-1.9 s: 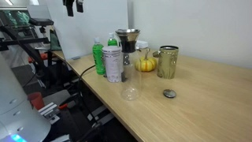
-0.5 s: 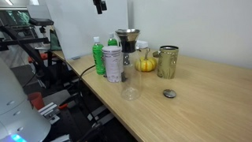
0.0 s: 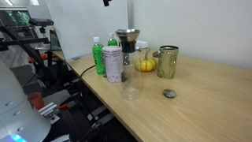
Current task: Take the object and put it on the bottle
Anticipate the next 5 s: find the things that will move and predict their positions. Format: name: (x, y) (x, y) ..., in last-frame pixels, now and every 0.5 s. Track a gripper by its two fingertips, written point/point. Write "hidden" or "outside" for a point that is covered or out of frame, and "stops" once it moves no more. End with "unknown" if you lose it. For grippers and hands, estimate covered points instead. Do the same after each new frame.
gripper: (110, 1)/(107, 6) outside outside outside outside (157, 1)/(160, 3) (166, 32)/(168, 30) (163, 49)/(167, 46) (162, 49)/(167, 45) (168, 51)/(176, 46) (169, 56)/(182, 50)

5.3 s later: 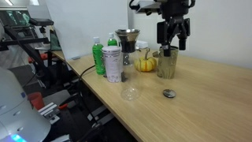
gripper: (169, 56)/(182, 50) (164, 59)/(182, 54) (165, 61)/(188, 58) (167, 70)/(191, 70) (165, 74)/(189, 75) (164, 82)/(188, 85) (159, 84)/(182, 89) (157, 87)/(180, 93) (158, 86)/(180, 91) (158, 86)/(180, 91) (156, 87)/(178, 93)

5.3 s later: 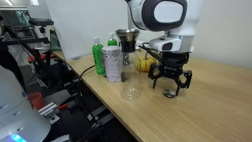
round metal lid: (169, 93) (168, 93) (167, 93) (167, 93) (165, 93) (166, 92) (170, 92) (178, 81) (186, 53) (189, 24) hidden
gripper: (155, 88)/(176, 94) (158, 90)/(171, 93) (156, 88)/(173, 92) (160, 88)/(171, 91) (165, 89)/(167, 90) (166, 89)/(167, 89) (170, 89)/(171, 89) (177, 77)/(178, 77) (186, 50)/(187, 50) (188, 20)/(189, 19) outside

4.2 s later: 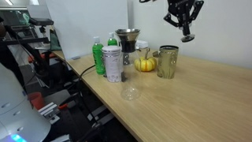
round metal lid: (188, 38) (190, 14) hidden hidden hidden hidden (155, 3) (145, 1) (134, 7) (129, 16) (127, 23)
gripper: (186, 35)/(187, 34) (189, 10)/(191, 10) outside outside outside outside outside outside outside (127, 11)/(129, 10) (122, 18)/(123, 18)

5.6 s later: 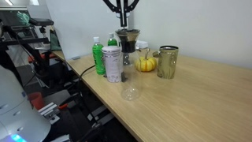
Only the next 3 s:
gripper: (124, 27)/(125, 26) (127, 30)/(128, 30) (128, 34)/(130, 34) (124, 34)/(133, 34) (131, 28)/(133, 27) (137, 17)/(137, 17) (136, 6)/(143, 5)

